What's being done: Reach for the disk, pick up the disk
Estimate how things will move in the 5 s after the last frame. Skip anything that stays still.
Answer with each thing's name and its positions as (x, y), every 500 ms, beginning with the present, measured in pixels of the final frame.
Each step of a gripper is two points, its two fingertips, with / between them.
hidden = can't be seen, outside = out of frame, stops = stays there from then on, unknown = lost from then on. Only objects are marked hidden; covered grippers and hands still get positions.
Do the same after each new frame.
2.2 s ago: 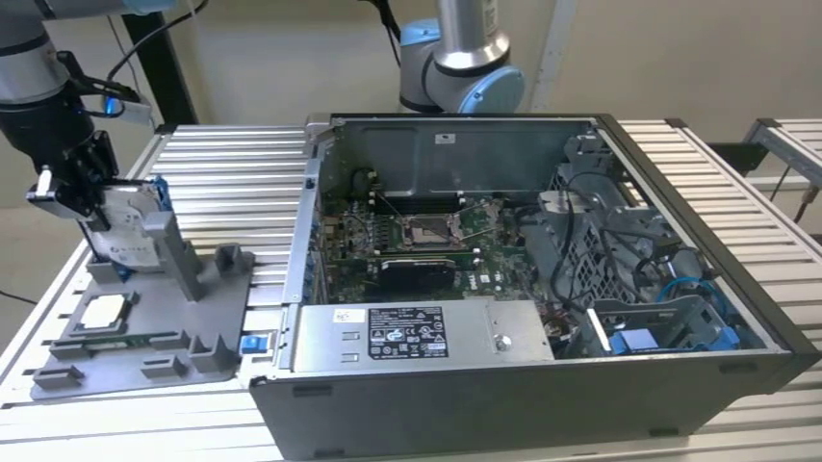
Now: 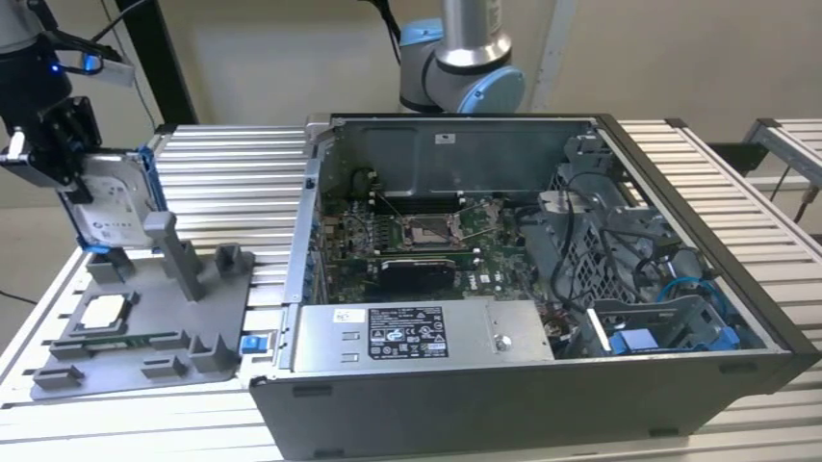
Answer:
hard disk in blue caddy: (116, 200) (112, 192) (108, 184) (104, 176) (100, 168) (92, 152) (83, 134) (74, 115) (66, 95) (58, 78) (50, 61)
gripper: (90, 200)/(90, 200) (83, 191)/(83, 191) (83, 187)/(83, 187) (82, 181)/(82, 181) (75, 169)/(75, 169) (64, 153)/(64, 153) (53, 135)/(53, 135) (40, 115)/(40, 115) (28, 95)/(28, 95) (18, 76)/(18, 76) (5, 54)/(5, 54)

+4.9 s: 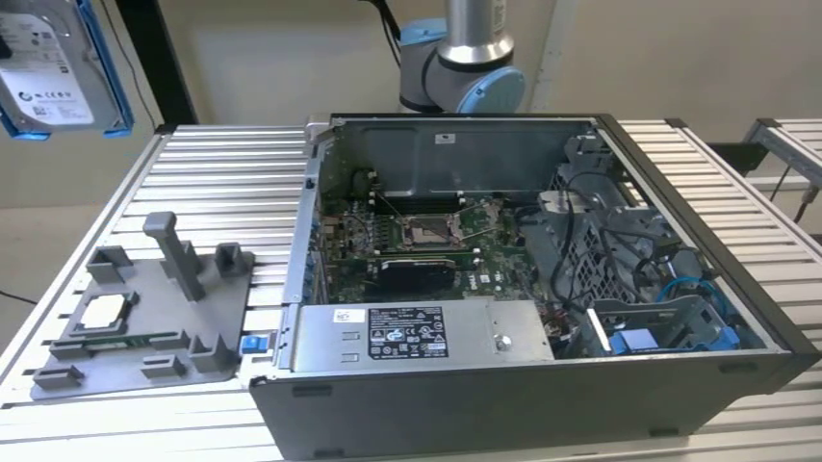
hard disk in blue caddy: (50, 62) (48, 57) (49, 54) (57, 53) (64, 52) (69, 51) (72, 51) (80, 51) (94, 51) (109, 51) (125, 51)
gripper: (7, 58)/(7, 58) (2, 50)/(2, 50) (4, 50)/(4, 50) (14, 50)/(14, 50) (22, 49)/(22, 49) (31, 47)/(31, 47) (31, 47)/(31, 47) (39, 47)/(39, 47) (53, 47)/(53, 47) (71, 47)/(71, 47) (88, 47)/(88, 47)

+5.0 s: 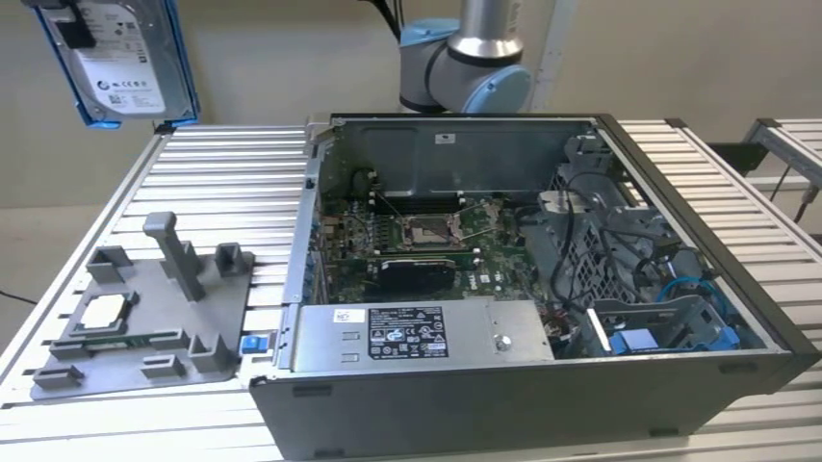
hard disk in blue caddy: (125, 51) (136, 52) (146, 53) (157, 54) (167, 54) (169, 54) (180, 56) (190, 57) (201, 59) (211, 61) (226, 62)
gripper: (88, 47)/(88, 47) (101, 46)/(101, 46) (112, 46)/(112, 46) (125, 46)/(125, 46) (137, 46)/(137, 46) (141, 47)/(141, 47) (147, 48)/(147, 48) (160, 50)/(160, 50) (170, 53)/(170, 53) (180, 56)/(180, 56) (195, 57)/(195, 57)

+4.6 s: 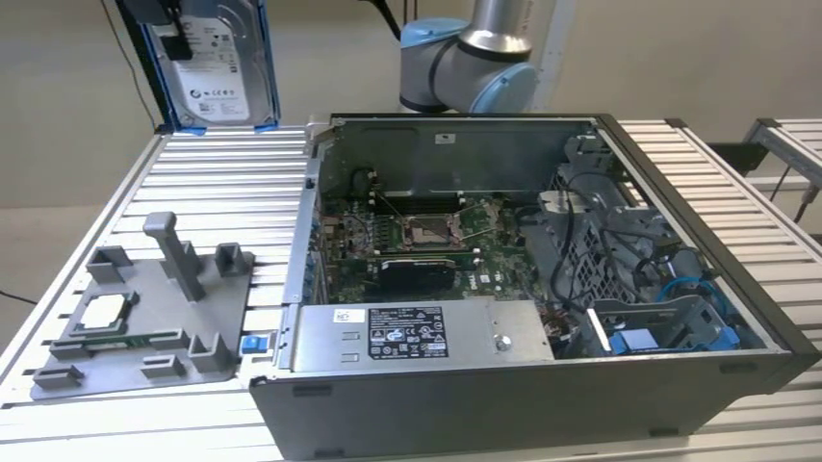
hard disk in blue caddy: (213, 62) (230, 63) (248, 62) (267, 62) (287, 62) (307, 62) (327, 62) (347, 62) (367, 62) (383, 62) (400, 62)
gripper: (182, 57)/(182, 57) (199, 57)/(199, 57) (219, 57)/(219, 57) (239, 57)/(239, 57) (259, 57)/(259, 57) (280, 56)/(280, 56) (299, 56)/(299, 56) (319, 56)/(319, 56) (338, 55)/(338, 55) (356, 55)/(356, 55) (373, 55)/(373, 55)

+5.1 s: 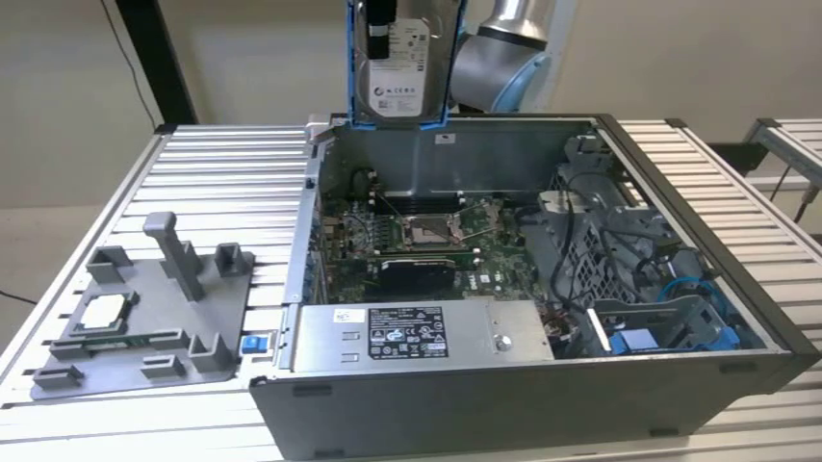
hard disk in blue caddy: (403, 62) (403, 62) (403, 62) (405, 62) (407, 64) (410, 67) (413, 70) (417, 73) (423, 75) (431, 78) (439, 81)
gripper: (374, 55)/(374, 55) (375, 55)/(375, 55) (375, 55)/(375, 55) (376, 55)/(376, 55) (378, 57)/(378, 57) (381, 60)/(381, 60) (384, 63)/(384, 63) (390, 65)/(390, 65) (396, 68)/(396, 68) (403, 70)/(403, 70) (410, 73)/(410, 73)

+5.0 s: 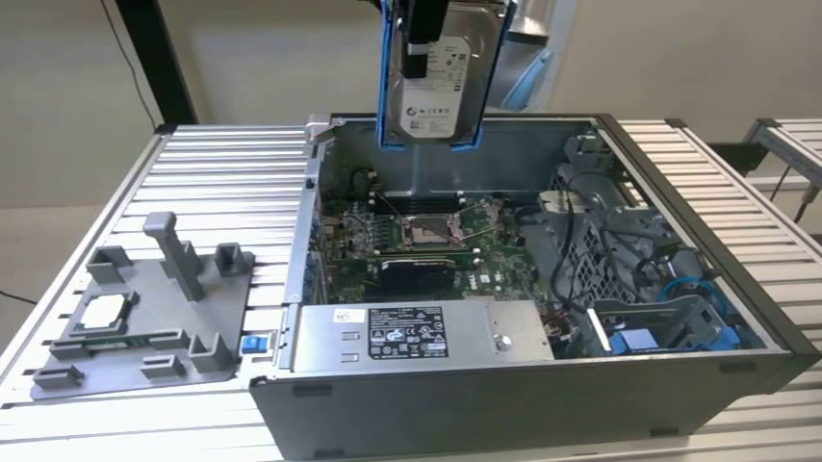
hard disk in blue caddy: (439, 81) (446, 83) (454, 86) (462, 89) (472, 91) (480, 94) (487, 96) (494, 104) (500, 110) (505, 120) (509, 126)
gripper: (410, 73)/(410, 73) (417, 75)/(417, 75) (425, 78)/(425, 78) (433, 80)/(433, 80) (441, 82)/(441, 82) (449, 84)/(449, 84) (457, 88)/(457, 88) (463, 95)/(463, 95) (468, 102)/(468, 102) (471, 111)/(471, 111) (476, 122)/(476, 122)

